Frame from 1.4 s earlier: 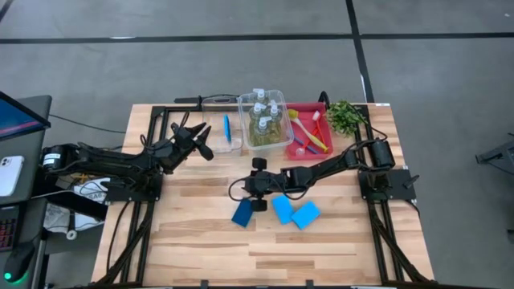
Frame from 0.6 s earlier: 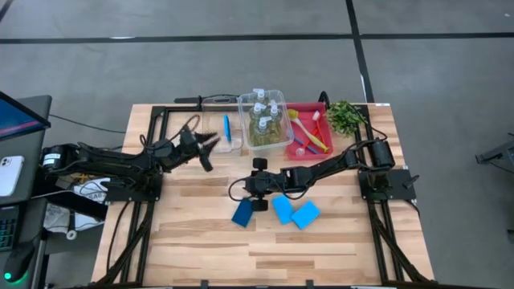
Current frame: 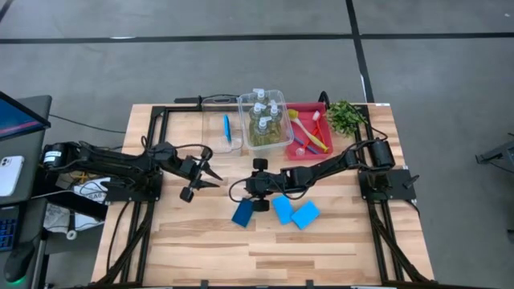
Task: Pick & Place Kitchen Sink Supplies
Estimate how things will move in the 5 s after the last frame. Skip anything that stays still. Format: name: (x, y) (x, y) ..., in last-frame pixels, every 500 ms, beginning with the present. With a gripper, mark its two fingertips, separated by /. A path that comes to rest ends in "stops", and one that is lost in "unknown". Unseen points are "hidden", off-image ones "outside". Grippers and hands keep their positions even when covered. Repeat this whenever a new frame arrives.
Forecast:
dark-backed blue sponge: (244, 212) (244, 212) (244, 212) (244, 212) (244, 212) (244, 212) (244, 212) (244, 211) (244, 209) (244, 207) (239, 202)
left gripper: (222, 180)/(220, 186) (229, 183)/(227, 189) (236, 186)/(234, 193) (243, 189)/(241, 196) (238, 204)/(235, 211) (236, 212)/(232, 220) (237, 213)/(233, 223) (237, 216)/(233, 226) (239, 214)/(235, 222) (239, 213)/(237, 218) (232, 208)/(231, 210)
right gripper: (243, 188)/(245, 198) (256, 193)/(259, 203) (269, 199)/(272, 208) (282, 204)/(286, 214) stops

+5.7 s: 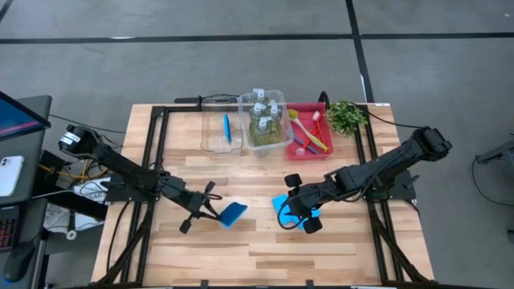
dark-backed blue sponge: (233, 214) (225, 167) (218, 144) (215, 143) (211, 140) (204, 134) (198, 128) (214, 122) (218, 127) (218, 135) (219, 138)
left gripper: (222, 218)/(221, 220) (219, 177)/(220, 178) (216, 156)/(217, 157) (213, 155)/(215, 156) (210, 152)/(211, 153) (205, 147)/(207, 147) (200, 141)/(202, 141) (214, 136)/(216, 137) (216, 138)/(217, 140) (213, 141)/(213, 144) (213, 140)/(213, 146)
right gripper: (281, 205)/(285, 214) (281, 205)/(285, 214) (281, 205)/(285, 214) (277, 191)/(279, 201) (274, 180)/(274, 190) (274, 177)/(273, 186) stops

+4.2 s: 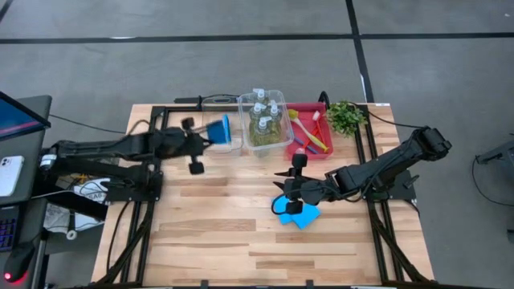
dark-backed blue sponge: (217, 132) (218, 136) (220, 139) (222, 143) (224, 146) stops
left gripper: (214, 141)/(214, 144) (213, 141)/(213, 145) (213, 140)/(213, 146) (212, 140)/(212, 148) (213, 141)/(213, 151) (215, 144)/(217, 153) (225, 146)/(226, 157) (228, 177)/(226, 185) (230, 178)/(228, 186) (231, 173)/(230, 181) (231, 173)/(231, 181)
right gripper: (274, 173)/(273, 182) (274, 173)/(273, 182) (274, 173)/(274, 182) (275, 173)/(274, 182) (275, 173)/(274, 182) (275, 173)/(275, 182) (275, 173)/(275, 182) (277, 177)/(277, 185) (288, 197)/(290, 207) (296, 210)/(299, 221) (296, 207)/(300, 219)

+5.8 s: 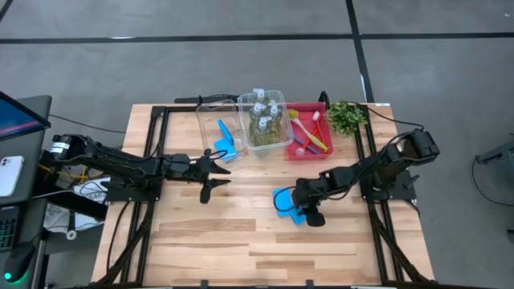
light blue sponge: (302, 212) (302, 212) (301, 216) (298, 221) (298, 221) (298, 221) (298, 221) (299, 221) (300, 220) (300, 220) (297, 224)

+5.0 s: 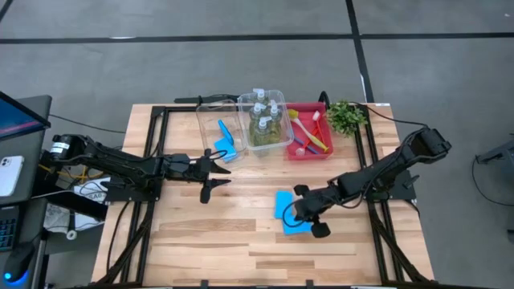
light blue sponge: (297, 224) (297, 224) (297, 224) (299, 223) (296, 222) (284, 199) (273, 176) (265, 158) (266, 162) (262, 169) (260, 169)
left gripper: (231, 173)/(231, 181) (231, 173)/(231, 181) (231, 173)/(231, 181) (231, 173)/(231, 181) (232, 173)/(232, 181) (232, 168)/(232, 177) (232, 163)/(232, 172) (232, 158)/(231, 168) (231, 157)/(230, 167) (233, 157)/(232, 167) (241, 158)/(241, 169)
right gripper: (294, 214)/(296, 220) (292, 210)/(294, 215) (298, 211)/(300, 218) (301, 212)/(302, 218) (297, 214)/(298, 217) (288, 191)/(289, 194) (279, 169)/(280, 171) (272, 152)/(273, 154) (273, 156)/(274, 157) (269, 161)/(269, 163) (267, 161)/(267, 163)

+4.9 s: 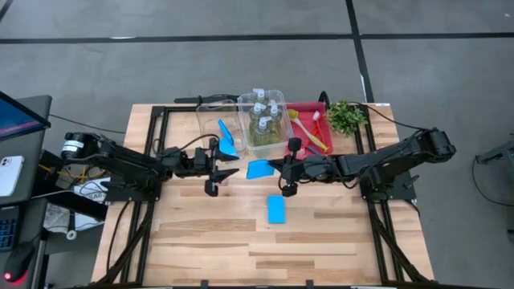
light blue sponge: (260, 169) (258, 169) (256, 166) (256, 167) (255, 166) (255, 163) (255, 163) (252, 158) (244, 151) (220, 139) (209, 127)
left gripper: (239, 158)/(239, 169) (247, 157)/(247, 168) (250, 155)/(250, 166) (250, 158)/(250, 169) (250, 159)/(250, 169) (250, 161)/(249, 165) (250, 161)/(249, 165) (246, 155)/(245, 160) (237, 149)/(237, 154) (211, 139)/(212, 142) (202, 127)/(204, 129)

